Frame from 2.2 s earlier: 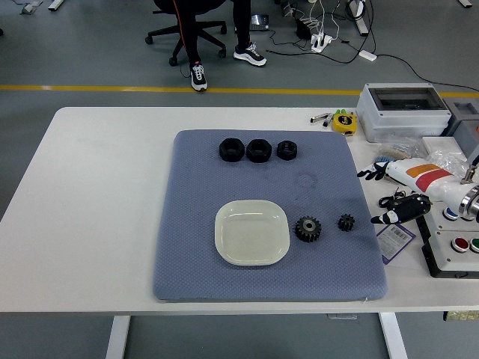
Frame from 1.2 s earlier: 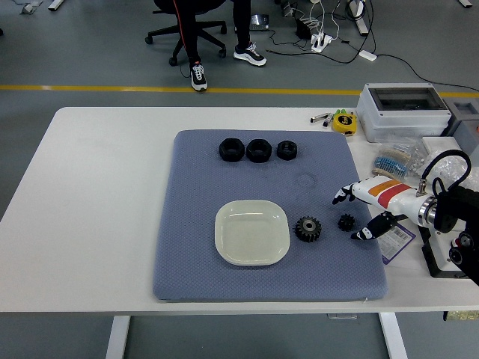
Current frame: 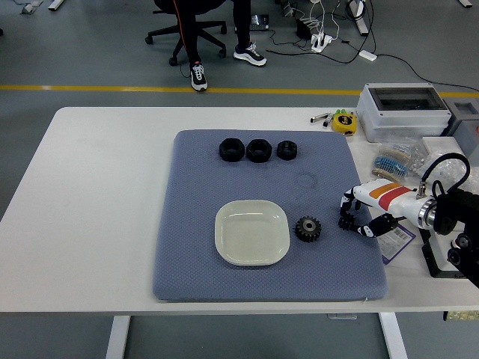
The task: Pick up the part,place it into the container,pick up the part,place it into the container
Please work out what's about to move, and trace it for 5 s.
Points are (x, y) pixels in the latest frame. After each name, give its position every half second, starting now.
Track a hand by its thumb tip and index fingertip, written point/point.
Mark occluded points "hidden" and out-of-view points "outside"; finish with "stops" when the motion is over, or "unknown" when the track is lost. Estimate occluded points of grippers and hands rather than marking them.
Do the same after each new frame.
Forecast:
small black gear: (346, 222) (347, 223) (347, 223) (352, 224) (346, 218) (314, 211) (271, 218) (259, 236) (275, 241) stops
white five-fingered robot hand: (353, 228)/(342, 214) (355, 229)/(342, 215) (355, 229)/(341, 216) (359, 230)/(348, 218) (353, 224)/(342, 211) (321, 217)/(310, 204) (280, 222)/(266, 203) (265, 233)/(245, 200) (287, 234)/(260, 193) (316, 236)/(291, 199) (318, 241)/(296, 203)

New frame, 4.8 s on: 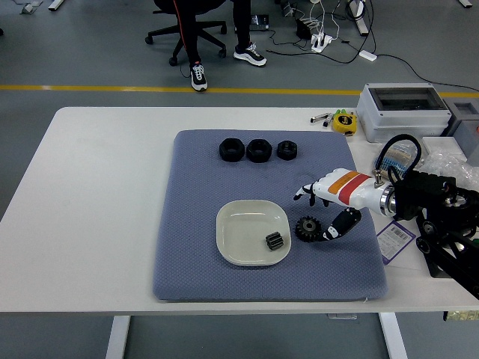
large black gear: (308, 229) (308, 229) (308, 229) (308, 231) (308, 229) (309, 217) (298, 207) (263, 211) (247, 225) (246, 240) (245, 242)
white five-fingered robot hand: (318, 238)/(294, 199) (317, 245)/(298, 210) (316, 247)/(302, 215) (313, 244)/(303, 219) (311, 241)/(303, 216) (313, 229)/(305, 205) (301, 220)/(293, 194) (267, 223)/(257, 198) (253, 236)/(239, 212) (255, 230)/(229, 184) (278, 190)/(269, 144)

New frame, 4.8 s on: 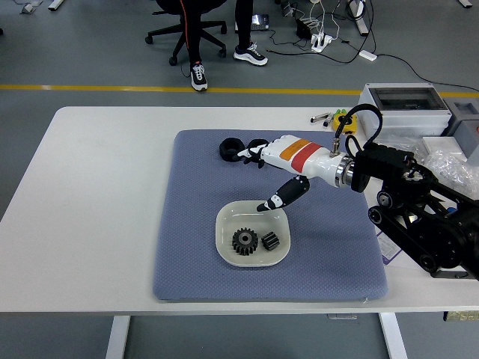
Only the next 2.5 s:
white five-fingered robot hand: (257, 209)/(238, 155) (309, 161)/(316, 128) (383, 159)/(365, 129) (404, 163)/(383, 132) (403, 164)/(380, 135) (403, 165)/(377, 138)

